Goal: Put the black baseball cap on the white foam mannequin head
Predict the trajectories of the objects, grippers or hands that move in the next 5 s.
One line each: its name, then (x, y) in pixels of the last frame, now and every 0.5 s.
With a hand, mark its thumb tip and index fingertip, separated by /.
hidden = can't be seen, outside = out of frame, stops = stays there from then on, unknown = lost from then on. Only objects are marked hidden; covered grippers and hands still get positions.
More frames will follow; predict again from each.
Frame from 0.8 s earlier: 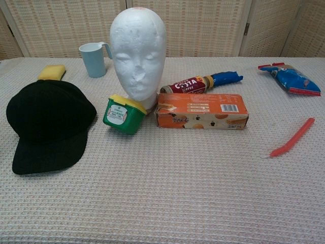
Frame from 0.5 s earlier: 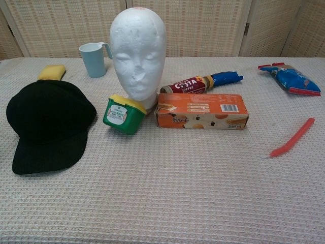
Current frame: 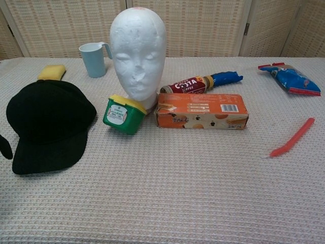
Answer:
black baseball cap: (50, 124) (50, 124) (50, 124) (51, 117) (49, 107) (46, 90) (37, 56) (57, 10) (116, 0) (136, 20) (138, 40)
five-fingered robot hand: (0, 203)/(10, 158) (30, 191)/(34, 155) (44, 176)/(47, 157) (40, 161)/(45, 146) (30, 143)/(34, 130) (17, 113)/(15, 105) outside outside (122, 0)/(128, 0) (124, 38)/(141, 15) (104, 75)/(124, 18)

